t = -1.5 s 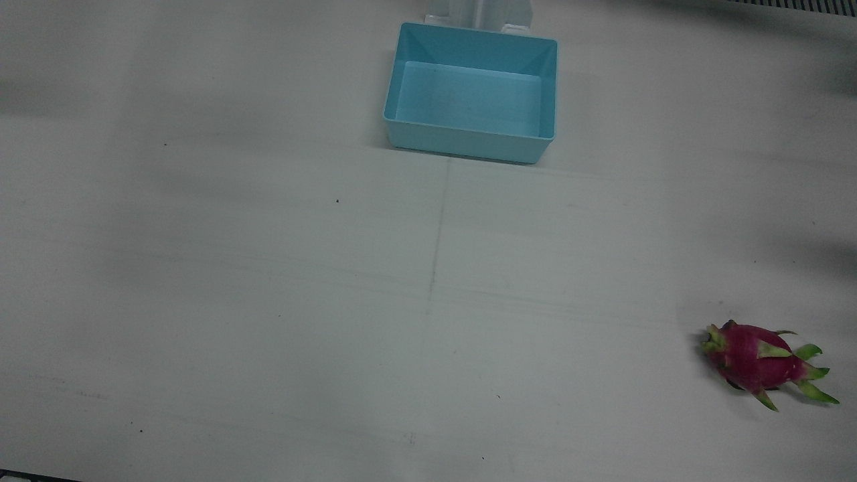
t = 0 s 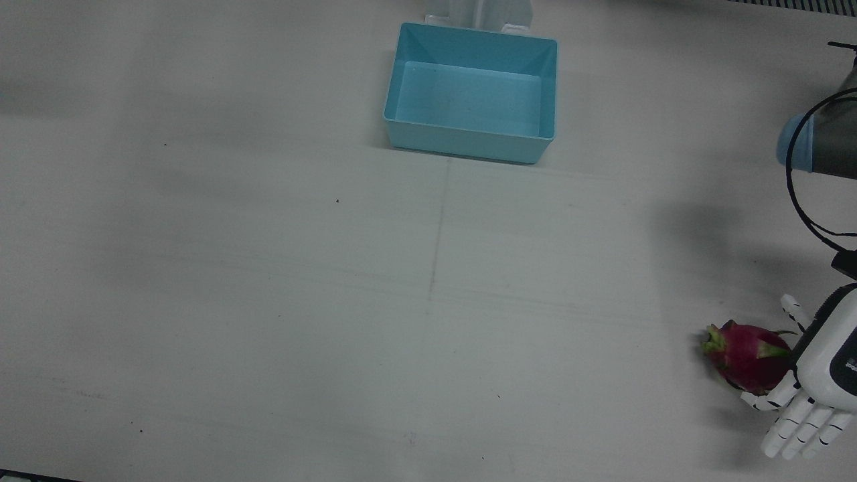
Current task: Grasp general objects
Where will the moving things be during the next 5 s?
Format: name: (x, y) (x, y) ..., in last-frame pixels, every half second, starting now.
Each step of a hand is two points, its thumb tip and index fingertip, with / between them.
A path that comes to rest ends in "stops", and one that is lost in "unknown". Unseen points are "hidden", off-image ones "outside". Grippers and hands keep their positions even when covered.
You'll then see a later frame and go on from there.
pink dragon fruit: (758, 359) (758, 359) (758, 359) (760, 359) (762, 360) (748, 346) (727, 327) (706, 307) (675, 268) (622, 201) (544, 116)
five-fingered robot hand: (786, 299)/(743, 395) (776, 299)/(734, 393) (766, 299)/(724, 390) (765, 300)/(726, 388) (769, 303)/(734, 386) (763, 295)/(722, 369) (754, 282)/(702, 346) (744, 269)/(682, 323) (720, 240)/(653, 279) (666, 185)/(597, 206) (584, 108)/(514, 114)

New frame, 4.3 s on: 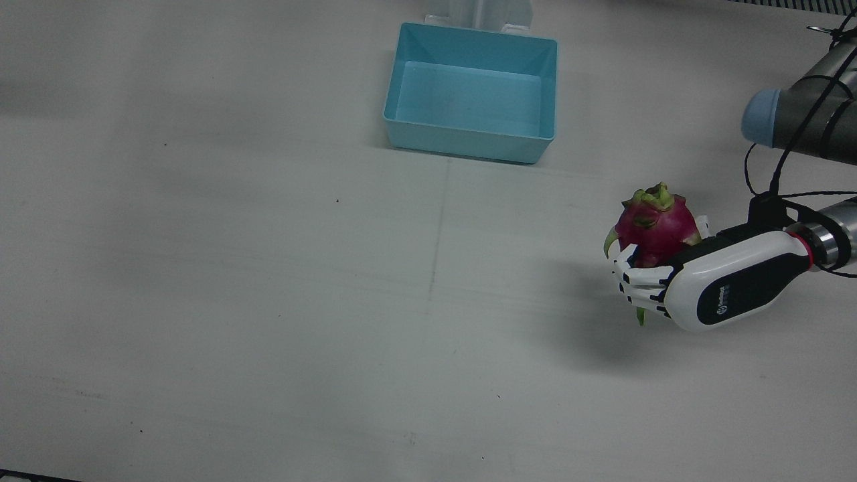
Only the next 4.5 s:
pink dragon fruit: (655, 238) (578, 153) (506, 71) (490, 34) (473, 22) (455, 46) (438, 69) (436, 76) stops
five-fingered robot hand: (702, 218)/(632, 246) (619, 141)/(550, 154) (543, 67)/(473, 66) (527, 28)/(452, 24) (518, 4)/(436, 0) (519, 2)/(427, 0) (524, 5)/(424, 7) (592, 123)/(525, 154) (660, 233)/(626, 293) (728, 296)/(722, 376)

